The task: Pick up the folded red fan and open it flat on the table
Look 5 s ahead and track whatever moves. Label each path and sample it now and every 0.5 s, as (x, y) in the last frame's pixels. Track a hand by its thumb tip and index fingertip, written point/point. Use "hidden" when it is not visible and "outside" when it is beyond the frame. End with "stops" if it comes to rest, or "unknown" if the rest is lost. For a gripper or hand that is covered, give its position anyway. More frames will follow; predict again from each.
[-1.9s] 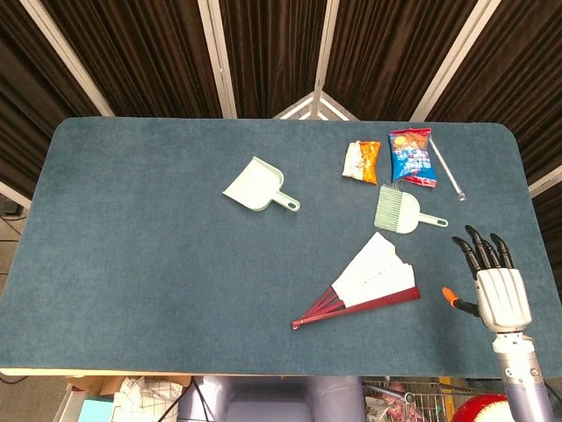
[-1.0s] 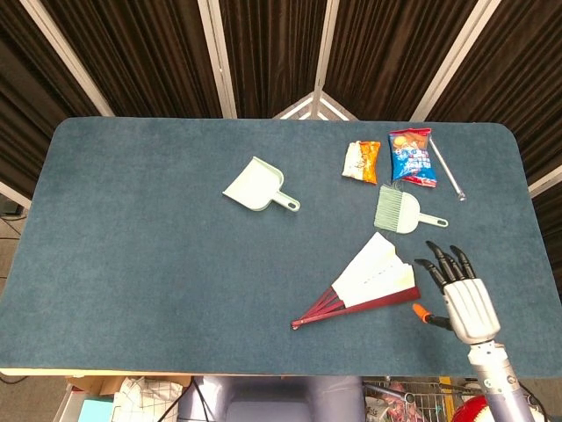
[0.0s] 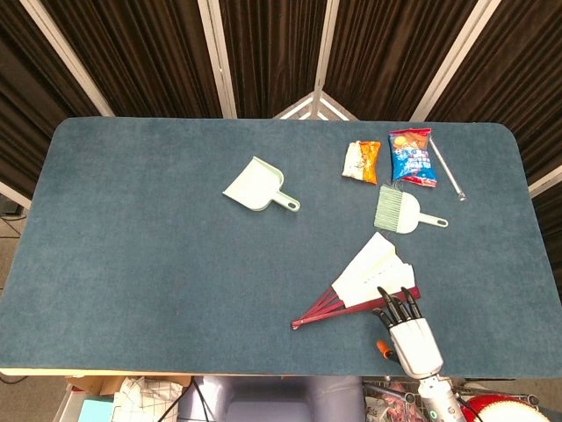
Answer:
red and white folding fan: (369, 283) (369, 283) (369, 283) (369, 283) (371, 283) (376, 281) (384, 275) (383, 266) (360, 255) (320, 244) (270, 244)
left robot hand: outside outside outside outside outside outside outside outside (10, 310)/(2, 251) (41, 304)/(23, 244) (85, 284)/(74, 233)
right robot hand: (378, 341)/(373, 311) (361, 329)/(357, 301) (360, 313)/(357, 294) (362, 311)/(360, 291) (364, 308)/(363, 291) (369, 303)/(368, 289) (372, 298)/(372, 288) (372, 278)/(373, 270) (363, 254)/(365, 246) (327, 239)/(327, 231) (278, 236)/(276, 228)

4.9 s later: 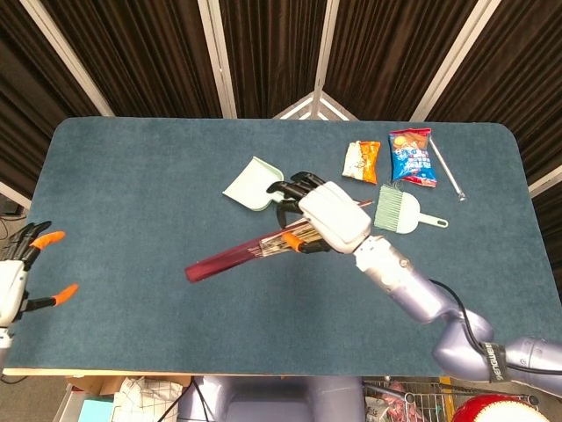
red and white folding fan: (278, 242) (242, 252) (209, 267) (186, 285) (178, 292) (187, 280) (204, 257) (213, 238) (227, 222) (245, 216) (256, 214)
left robot hand: (76, 286)/(64, 234) (121, 277)/(114, 230) (158, 277)/(159, 233) (186, 288)/(197, 245) (211, 296)/(216, 258) (207, 289)/(203, 265) (178, 277)/(174, 263) (152, 270)/(148, 259) (152, 250)/(145, 241) (161, 240)/(154, 233) (162, 239)/(152, 235)
right robot hand: (284, 234)/(283, 226) (251, 244)/(249, 236) (219, 258)/(217, 249) (197, 275)/(195, 267) (193, 281)/(189, 272) (209, 267)/(206, 257) (242, 239)/(241, 230) (278, 214)/(277, 206) (306, 203)/(305, 196) (330, 199)/(330, 192) (350, 193)/(351, 186)

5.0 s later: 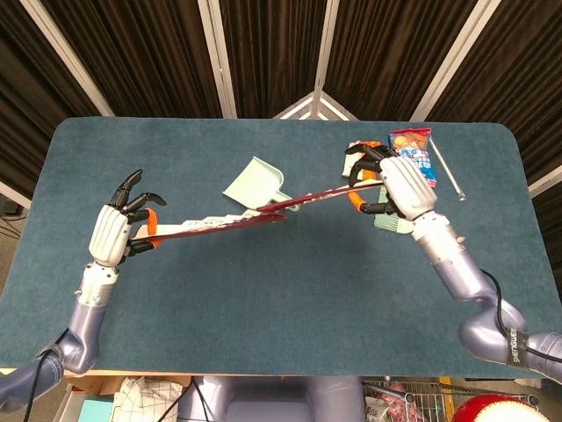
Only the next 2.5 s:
red and white folding fan: (256, 214) (268, 215) (270, 231) (266, 248) (272, 252) (272, 252)
left robot hand: (162, 239)/(152, 235) (174, 230)/(162, 223) (176, 228)/(172, 210) (169, 234)/(165, 183) (85, 230)/(62, 176) outside
right robot hand: (350, 193)/(351, 186) (364, 200)/(364, 194) (384, 223)/(372, 187) (392, 241)/(378, 183) (373, 235)/(371, 171) (438, 274)/(444, 227)

